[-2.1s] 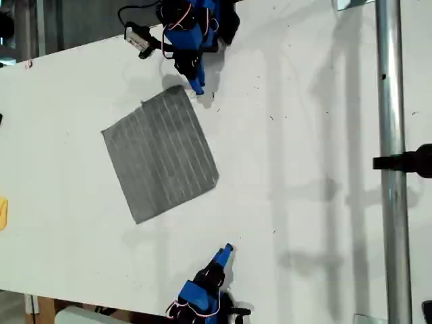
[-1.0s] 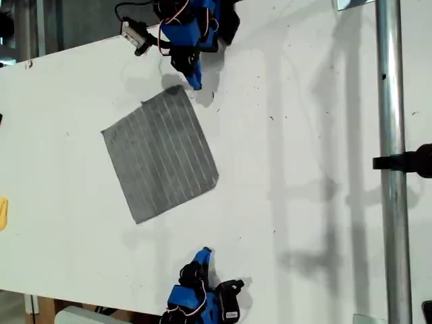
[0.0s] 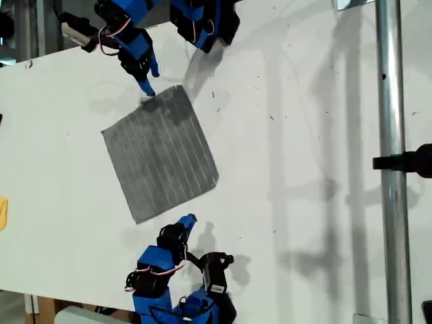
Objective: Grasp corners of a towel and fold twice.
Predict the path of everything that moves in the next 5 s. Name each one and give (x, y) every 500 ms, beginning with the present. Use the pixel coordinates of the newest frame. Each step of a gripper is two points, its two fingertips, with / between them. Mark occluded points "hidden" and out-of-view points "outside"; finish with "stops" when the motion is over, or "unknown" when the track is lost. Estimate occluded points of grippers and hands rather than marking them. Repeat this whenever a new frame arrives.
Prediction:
robot's left gripper: (192, 212)/(192, 212) (191, 211)/(191, 211) (192, 212)/(192, 212) (192, 213)/(192, 213) (195, 212)/(195, 212) (194, 207)/(194, 207) (194, 186)/(192, 190) (202, 177)/(194, 190) (205, 176)/(198, 186) (205, 186)/(204, 188) (205, 197)/(205, 197)
robot's right gripper: (156, 74)/(151, 87) (148, 69)/(140, 95) (160, 70)/(153, 97) (177, 74)/(171, 97) (178, 82)/(174, 97) (175, 87)/(175, 87) (175, 88)/(175, 88) (175, 88)/(175, 88) (175, 89)/(175, 89) (176, 90)/(176, 91) (181, 109)/(181, 109)

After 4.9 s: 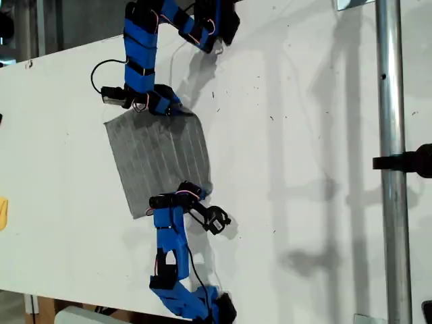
gray striped towel: (159, 159) (162, 170) (165, 173) (165, 173) (165, 173) (161, 172) (172, 170) (201, 164) (193, 162) (175, 157) (180, 157)
robot's left gripper: (205, 195)/(205, 195) (203, 214)/(203, 215) (188, 217)/(180, 233) (199, 207)/(194, 220) (213, 204)/(205, 221) (212, 204)/(212, 204) (220, 210)/(220, 211) (244, 223)/(244, 224) (194, 214)/(194, 214) (168, 214)/(167, 214) (188, 210)/(188, 210)
robot's right gripper: (180, 106)/(180, 106) (182, 115)/(182, 116) (183, 115)/(183, 116) (183, 115)/(183, 116) (183, 115)/(183, 116) (183, 115)/(183, 116) (195, 113)/(195, 113) (224, 109)/(224, 109) (181, 103)/(181, 103) (144, 100)/(144, 101) (168, 97)/(168, 97)

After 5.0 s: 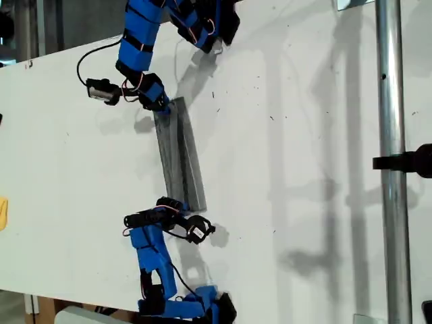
gray striped towel: (180, 157) (179, 157) (177, 154) (176, 151) (176, 151) (176, 151) (176, 152) (179, 157) (179, 151) (179, 143) (182, 149)
robot's left gripper: (188, 210)/(188, 210) (201, 207)/(201, 208) (196, 216)/(190, 231) (198, 241)/(193, 258) (218, 260)/(216, 278) (218, 251)/(219, 256) stops
robot's right gripper: (168, 97)/(168, 97) (177, 92)/(177, 92) (175, 79)/(173, 95) (158, 65)/(153, 82) (149, 52)/(138, 67) (148, 63)/(140, 81) (154, 83)/(157, 104) (164, 113)/(172, 129) (171, 122)/(171, 122) (156, 98)/(156, 99) (184, 138)/(184, 139)

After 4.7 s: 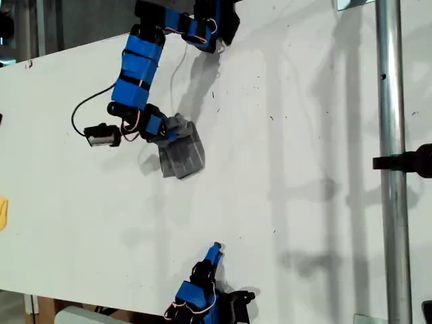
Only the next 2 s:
gray striped towel: (181, 148) (182, 150) (181, 156) (179, 161) (178, 165)
robot's right gripper: (169, 126)/(169, 127) (186, 140)/(188, 149) (121, 166)/(118, 183) (156, 115)/(155, 119) (187, 80)/(186, 81)

